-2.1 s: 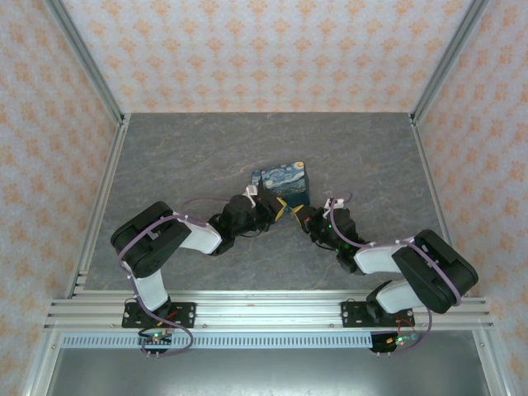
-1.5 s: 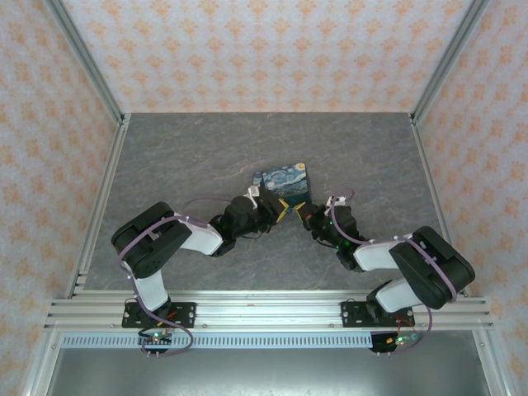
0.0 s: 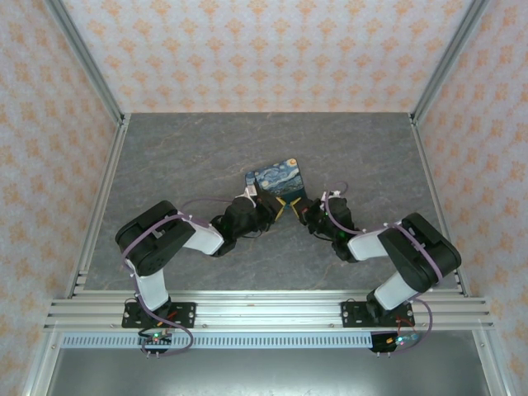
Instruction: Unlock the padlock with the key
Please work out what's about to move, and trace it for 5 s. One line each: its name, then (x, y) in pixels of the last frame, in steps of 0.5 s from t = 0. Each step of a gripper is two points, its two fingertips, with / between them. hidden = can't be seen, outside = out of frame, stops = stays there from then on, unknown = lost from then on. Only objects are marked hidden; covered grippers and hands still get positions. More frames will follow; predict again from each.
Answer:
Starry Night tin box: (277, 185) (279, 183) (280, 180) (279, 178) (285, 191) (283, 197) (287, 200) (291, 202) stops
small blue padlock: (287, 205) (288, 200) (288, 196) (286, 194) (288, 210) (287, 219) (288, 223) stops
small silver key: (293, 205) (294, 200) (294, 196) (291, 194) hidden hidden hidden hidden hidden hidden hidden
robot's left gripper: (285, 206)/(286, 205) (286, 201)/(286, 199) (288, 194)/(288, 193) (286, 193)/(286, 192) (290, 208)/(291, 207) (285, 220)/(286, 220) stops
robot's right gripper: (292, 203)/(292, 203) (293, 198)/(293, 198) (294, 191)/(294, 191) (289, 192)/(289, 193) (286, 199)/(290, 210) (297, 214)/(305, 224) (290, 224)/(301, 225) (289, 227)/(300, 225) stops

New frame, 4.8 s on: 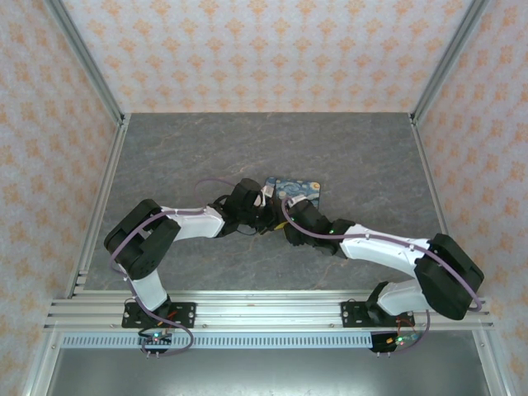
robot's left gripper: (290, 221)/(291, 220) (288, 219)/(289, 218) (286, 225)/(288, 224) (273, 235)/(288, 225) (256, 226)/(279, 218) (241, 216)/(266, 209) (239, 216)/(265, 209) (240, 213)/(266, 206) (240, 213)/(265, 207) (240, 214)/(265, 207) (240, 204)/(266, 198)
robot's right gripper: (290, 227)/(299, 224) (294, 224)/(294, 224) (296, 226)/(312, 224) (296, 231)/(312, 234) (294, 231)/(310, 235) (289, 213)/(304, 218) (292, 218)/(305, 222) (292, 225)/(304, 227) (286, 224)/(297, 225) (286, 224)/(293, 225) (291, 225)/(291, 225)

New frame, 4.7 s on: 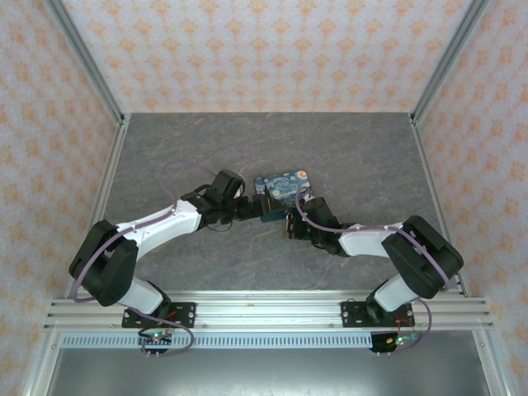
small blue padlock: (289, 222) (290, 222) (292, 221) (295, 219) (302, 210) (311, 197) hidden (324, 233) stops
small silver key: hidden hidden hidden hidden (287, 229) hidden hidden (318, 238) stops
robot's left gripper: (240, 213)/(265, 207) (240, 195)/(268, 192) (240, 198)/(269, 201) (244, 199)/(273, 203) (249, 199)/(276, 201) (249, 199)/(277, 201) (244, 198)/(273, 201) (177, 180)/(210, 176) (136, 183)/(167, 173) (149, 192)/(177, 186) (159, 186)/(188, 183)
robot's right gripper: (290, 225)/(290, 225) (292, 225)/(292, 225) (293, 224)/(293, 224) (293, 223)/(293, 223) (301, 210)/(301, 210) (311, 205)/(311, 205) (320, 214)/(333, 226) (355, 178)/(380, 195) (376, 187)/(403, 200) (361, 188)/(389, 197) (360, 179)/(387, 187)

